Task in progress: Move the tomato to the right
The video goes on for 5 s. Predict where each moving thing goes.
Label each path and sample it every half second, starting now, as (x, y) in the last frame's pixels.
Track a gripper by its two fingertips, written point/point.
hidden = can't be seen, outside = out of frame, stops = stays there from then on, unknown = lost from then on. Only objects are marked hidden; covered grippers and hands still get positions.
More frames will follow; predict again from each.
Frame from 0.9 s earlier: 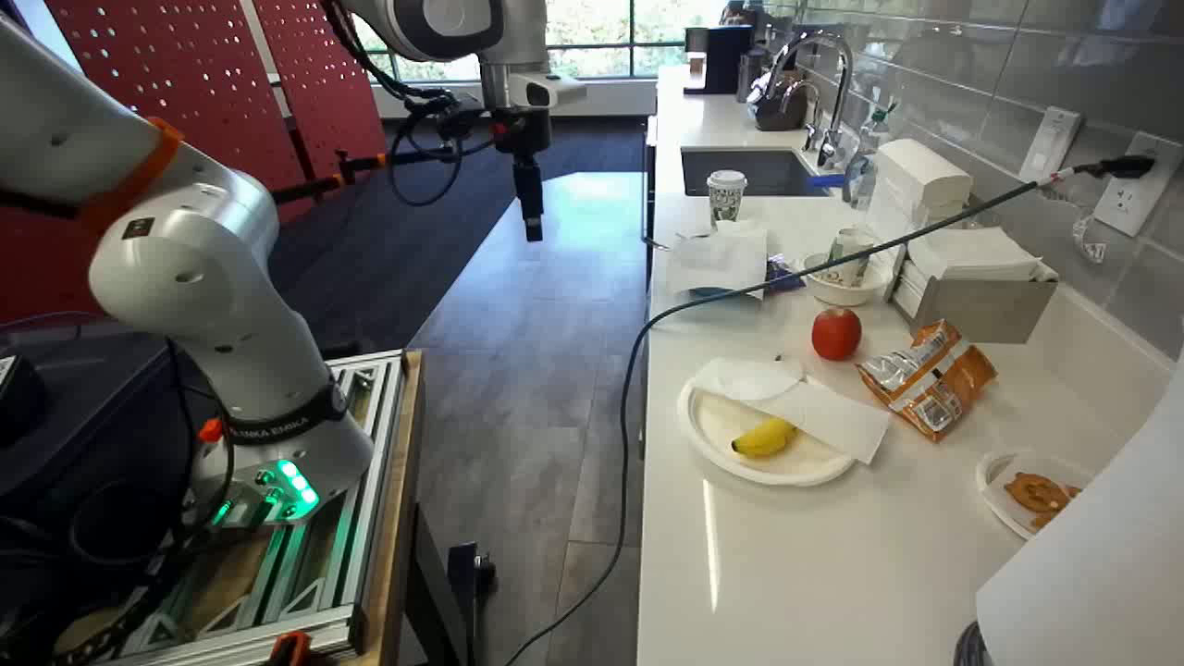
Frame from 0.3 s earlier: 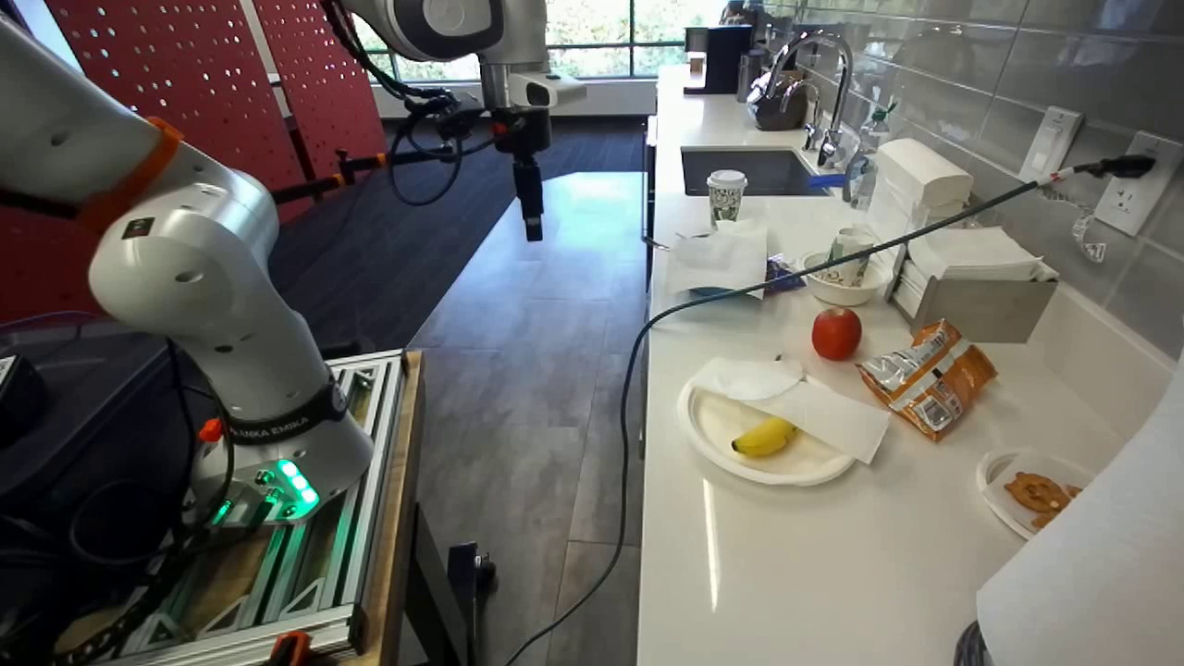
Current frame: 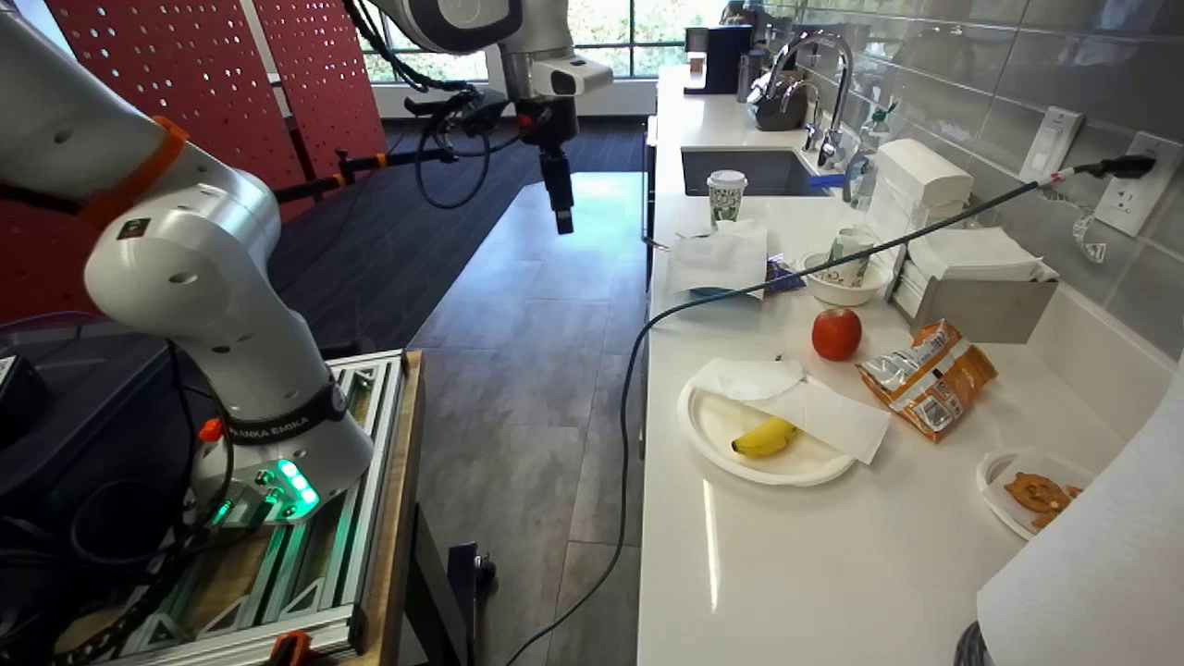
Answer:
gripper: (566, 233)/(558, 211) (663, 222)/(633, 198) (684, 221)/(649, 199) (703, 219)/(666, 199) (764, 252)/(714, 234) (810, 294)/(752, 276) (830, 304)/(773, 284) (834, 302)/(777, 285) (846, 320)/(788, 306) (856, 325)/(798, 313) (857, 335)/(800, 325)

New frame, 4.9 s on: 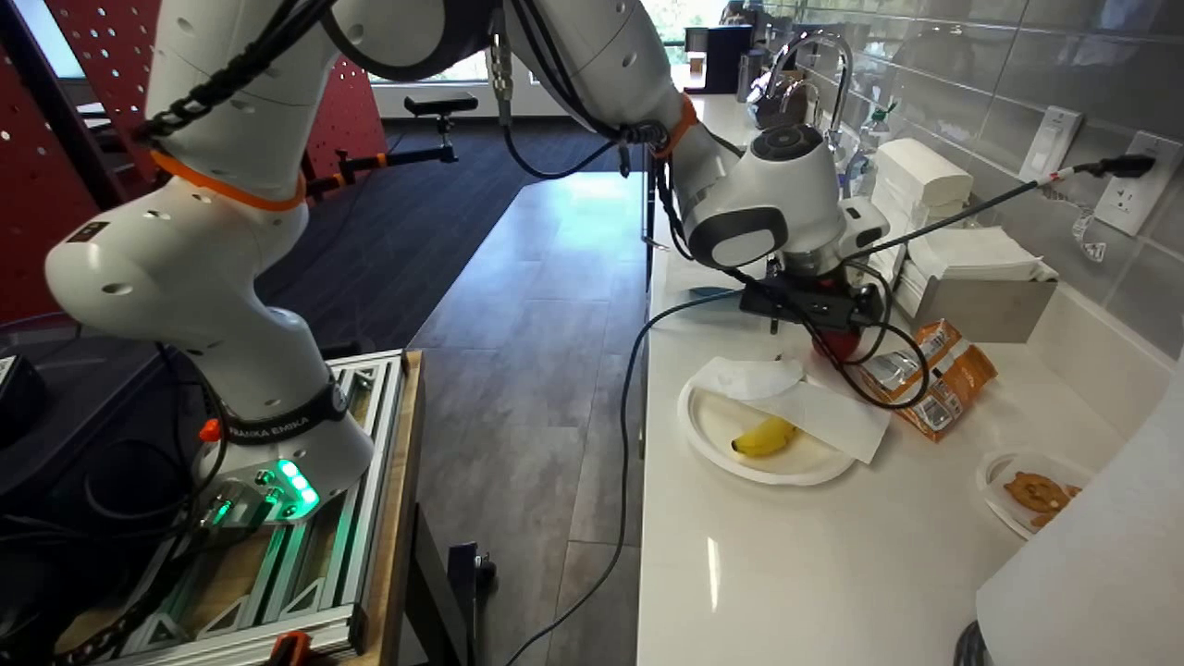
red tomato: (836, 333) (834, 320) (830, 310) (817, 313) (796, 331) (774, 349) (755, 365) (745, 380) (757, 390) stops
gripper: (856, 331)/(799, 320) (856, 339)/(811, 332) (848, 307)/(803, 298) (836, 327)/(793, 308) (807, 341)/(769, 317) (798, 353)/(762, 328) (765, 381)/(734, 352) (755, 396)/(725, 368) (771, 403)/(741, 376) (772, 387)/(735, 353) (778, 341)/(740, 308)

